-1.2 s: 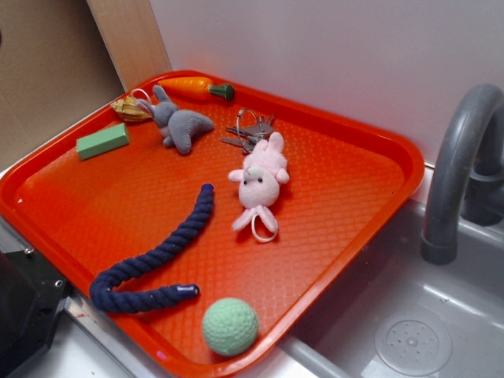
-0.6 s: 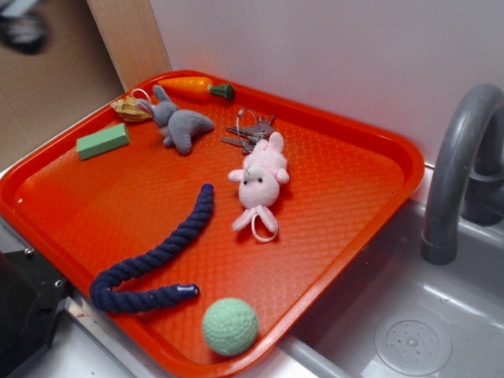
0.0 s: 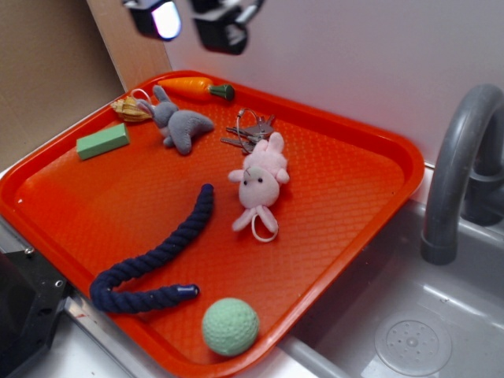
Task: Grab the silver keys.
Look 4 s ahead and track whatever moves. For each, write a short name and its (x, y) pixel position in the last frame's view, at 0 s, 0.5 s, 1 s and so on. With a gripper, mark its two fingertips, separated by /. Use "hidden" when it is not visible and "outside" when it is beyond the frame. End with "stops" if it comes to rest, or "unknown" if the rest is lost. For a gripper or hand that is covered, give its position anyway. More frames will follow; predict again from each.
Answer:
robot's right gripper: (172, 40)/(223, 49) (226, 44)/(278, 54) (226, 53)/(285, 47) (171, 62)/(226, 42) (177, 84)/(231, 68) (210, 116)/(265, 105) (229, 126)/(274, 120) (243, 124)/(260, 122) (239, 118)/(254, 116)

